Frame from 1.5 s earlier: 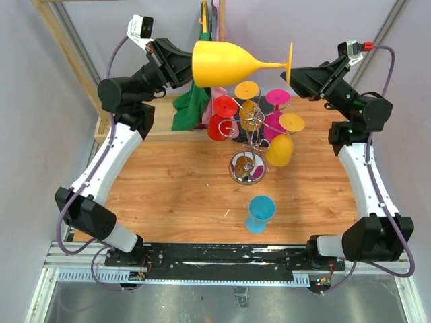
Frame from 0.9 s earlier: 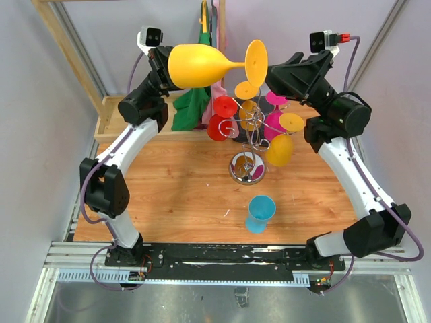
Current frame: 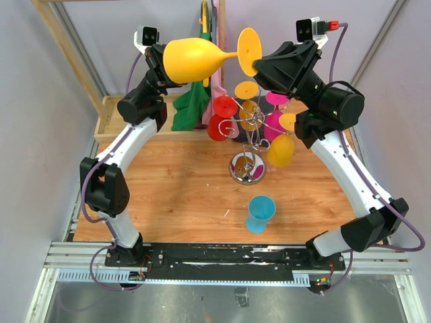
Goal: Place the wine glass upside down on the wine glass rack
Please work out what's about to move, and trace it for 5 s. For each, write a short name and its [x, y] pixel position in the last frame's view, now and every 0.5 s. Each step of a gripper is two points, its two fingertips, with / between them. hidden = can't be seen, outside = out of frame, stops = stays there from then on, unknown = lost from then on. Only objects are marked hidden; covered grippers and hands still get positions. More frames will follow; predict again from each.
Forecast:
yellow wine glass: [207, 58] [214, 53] [220, 49] [275, 60] [307, 114] [290, 156] [273, 163] [271, 155] [268, 151] [263, 149] [254, 146]
robot's left gripper: [196, 57]/[196, 57] [199, 58]/[194, 58] [184, 66]/[172, 64] [171, 81]/[162, 80] [173, 86]/[170, 84] [174, 87]/[171, 85] stops
robot's right gripper: [254, 61]/[245, 61] [246, 62]/[245, 62] [245, 60]/[245, 60] [290, 66]/[290, 66] [312, 125]/[312, 125] [289, 162]/[289, 162] [279, 148]/[279, 148] [279, 143]/[279, 143] [276, 134]/[276, 135] [269, 131]/[269, 132] [264, 130]/[264, 131]

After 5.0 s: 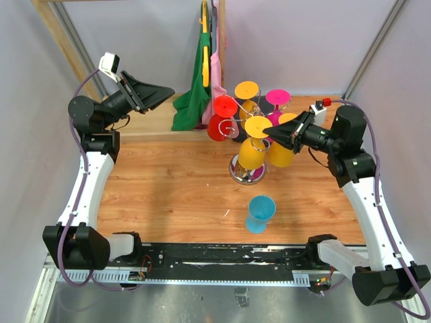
yellow wine glass: [254, 146] [255, 149] [256, 151] [260, 155] [265, 159] [258, 161] stops
robot's left gripper: [173, 90]/[172, 88] [173, 90]/[172, 88] [173, 90]/[172, 88] [173, 91]/[171, 88] [173, 91]/[171, 89] [173, 91]/[171, 89] [173, 92]/[171, 90] [172, 97]/[175, 94] [175, 104]/[180, 101] stops
robot's right gripper: [264, 131]/[264, 131] [266, 134]/[266, 134] [266, 138]/[266, 138] [269, 146]/[269, 146] [272, 148]/[273, 148] [274, 147]/[275, 151] [282, 151]/[287, 156] [288, 188]/[296, 191] [283, 200]/[292, 201] [273, 201]/[281, 202] [268, 202]/[275, 203]

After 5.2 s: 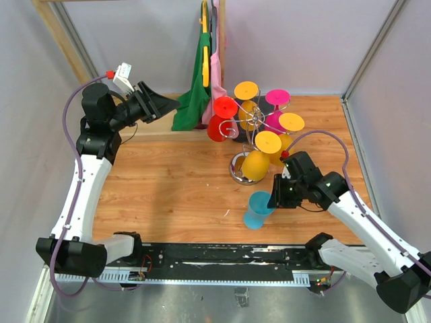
blue wine glass: [259, 209] [257, 205] [246, 181] [218, 112] [225, 48] [238, 38] [230, 59] [213, 73] [210, 78] [197, 63] [187, 58]
robot's left gripper: [174, 105]/[179, 102] [173, 103]/[178, 100] [170, 99]/[176, 97] [172, 98]/[177, 95] [178, 93]/[177, 91] [179, 77]/[165, 76] [173, 73]/[152, 75] [170, 74]/[155, 77] [162, 82]/[162, 82] [149, 80]/[149, 80] [142, 76]/[142, 76]
robot's right gripper: [269, 205]/[273, 206] [274, 203]/[275, 204] [267, 179]/[268, 179] [240, 110]/[240, 110] [250, 46]/[250, 46] [248, 40]/[248, 40] [241, 59]/[241, 58] [222, 72]/[222, 72] [219, 73]/[218, 73] [223, 73]/[218, 72] [253, 61]/[246, 60]

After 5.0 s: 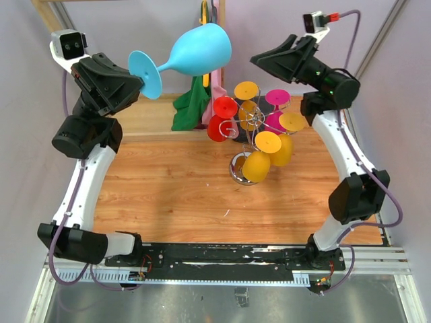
blue wine glass: [187, 57] [171, 84] [162, 112] [184, 146] [207, 157] [226, 145] [233, 136] [228, 133] [222, 131] [221, 138] [226, 142]
robot's left gripper: [142, 75]/[142, 75] [151, 58]/[151, 58] [156, 113]/[156, 113] [180, 142]/[180, 142] [207, 151]/[207, 151] [226, 140]/[226, 140] [234, 130]/[234, 130] [230, 118]/[230, 118] [220, 121]/[220, 121] [221, 133]/[221, 133] [222, 138]/[222, 137]
robot's right gripper: [258, 60]/[251, 58] [277, 66]/[273, 62] [277, 68]/[275, 64] [277, 68]/[276, 64] [276, 67]/[275, 64] [281, 65]/[280, 63] stops

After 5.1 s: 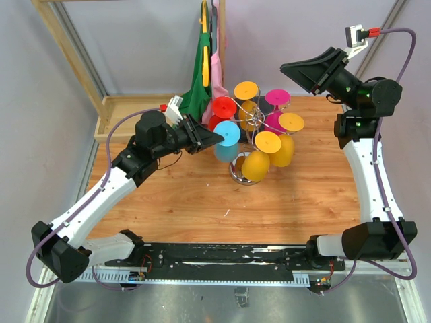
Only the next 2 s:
robot's left gripper: [221, 139]/[223, 137] [217, 141]/[224, 136] [203, 130]/[217, 126] [194, 130]/[212, 127] [193, 131]/[212, 128]
robot's right gripper: [283, 67]/[282, 65] [280, 69]/[280, 68] [279, 81]/[286, 81] [280, 98]/[296, 99] [284, 102]/[302, 105]

